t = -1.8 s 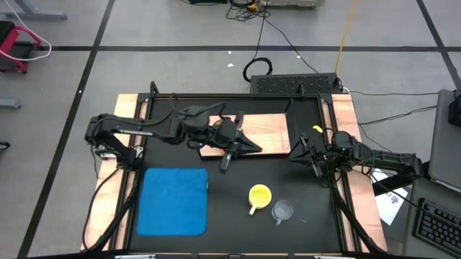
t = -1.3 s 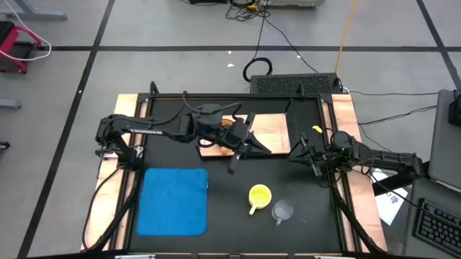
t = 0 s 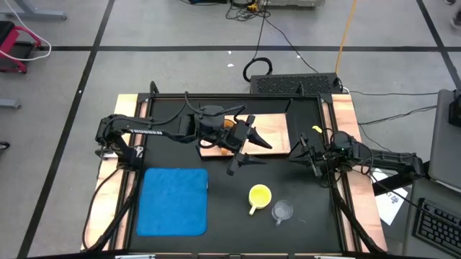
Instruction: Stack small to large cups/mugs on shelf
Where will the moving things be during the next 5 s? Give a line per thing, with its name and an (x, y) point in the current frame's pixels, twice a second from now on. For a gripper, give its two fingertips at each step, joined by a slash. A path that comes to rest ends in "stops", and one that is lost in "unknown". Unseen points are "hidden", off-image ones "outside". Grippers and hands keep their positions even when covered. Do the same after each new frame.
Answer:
left gripper: (272, 148)/(267, 163) (267, 149)/(263, 163) (259, 150)/(257, 163) (261, 159)/(259, 173) (271, 165)/(268, 179) (267, 173)/(262, 185) (267, 177)/(262, 188) (268, 180)/(262, 191) (268, 182)/(261, 193) stops

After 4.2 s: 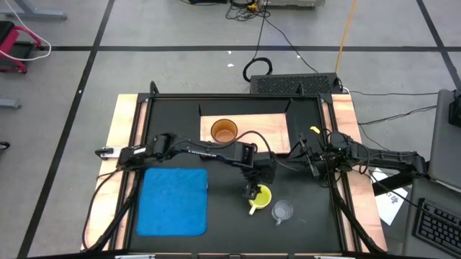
yellow mug: (259, 197) (259, 197) (259, 197) (259, 197) (259, 197) (259, 197) (259, 196) (262, 182) (259, 168) (252, 159) (245, 150)
left gripper: (267, 183)/(261, 193) (267, 183)/(261, 194) (265, 184)/(259, 195) (266, 183)/(261, 194) (265, 184)/(261, 194) (264, 185)/(262, 190) (264, 184)/(263, 186) (267, 168)/(266, 171) (263, 155)/(262, 158) (255, 145)/(255, 148) (248, 136)/(247, 139)

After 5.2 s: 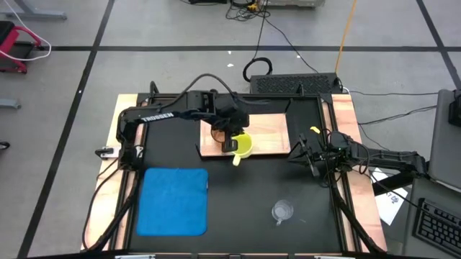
yellow mug: (241, 145) (230, 136) (223, 141) (232, 137) (243, 130) (254, 124) (259, 117) (255, 122) (252, 128) (251, 134) (252, 136)
left gripper: (244, 132)/(243, 135) (232, 121)/(231, 124) (224, 127)/(223, 129) (232, 123)/(231, 125) (243, 117)/(242, 119) (253, 110)/(253, 112) (259, 104)/(258, 106) (257, 109)/(256, 111) (255, 117)/(254, 119) (254, 122)/(254, 124) (254, 124)/(254, 126)

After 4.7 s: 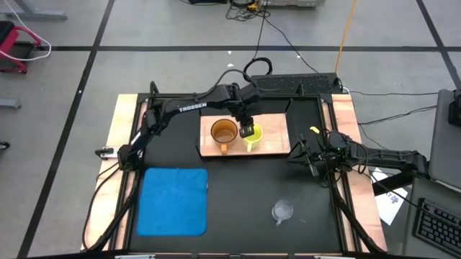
left gripper: (254, 124)/(254, 126) (255, 124)/(254, 126) (255, 124)/(254, 126) (255, 125)/(254, 127) (255, 128)/(255, 130) (256, 129)/(255, 132) (256, 128)/(255, 133) (257, 128)/(253, 137) (258, 130)/(253, 140) (259, 130)/(255, 141) (261, 131)/(256, 142)

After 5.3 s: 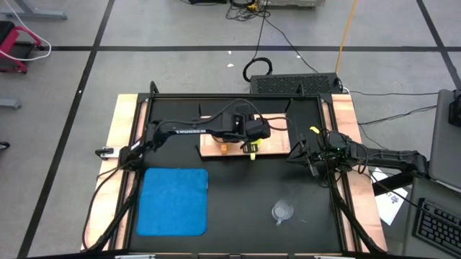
left gripper: (261, 131)/(257, 142) (242, 124)/(233, 136) (222, 118)/(209, 130) (210, 127)/(200, 136) (201, 140)/(196, 145) (192, 153)/(192, 154) stops
right gripper: (286, 160)/(286, 162) (286, 160)/(286, 162) (286, 160)/(286, 162) (286, 160)/(286, 162) (287, 160)/(287, 162) (287, 160)/(287, 163) (295, 162)/(296, 164) (300, 160)/(303, 165) (297, 154)/(305, 167) (294, 160)/(303, 174) (286, 185)/(296, 198)

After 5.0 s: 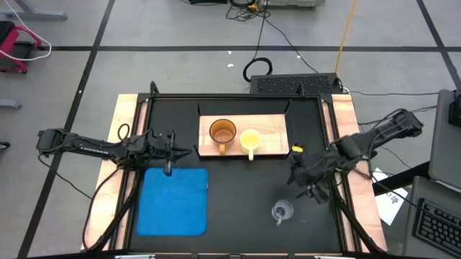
small clear plastic cup: (282, 212) (282, 212) (282, 212) (282, 212) (282, 212) (282, 212) (282, 212) (286, 212) (283, 202) (282, 172) (281, 151)
right gripper: (286, 185)/(296, 198) (275, 201)/(285, 206) (273, 203)/(283, 209) (274, 201)/(283, 208) (276, 201)/(283, 207) (278, 201)/(283, 206) (280, 202)/(282, 204) (283, 203)/(284, 205) (277, 190)/(278, 192) (281, 157)/(282, 159) (280, 137)/(282, 140)

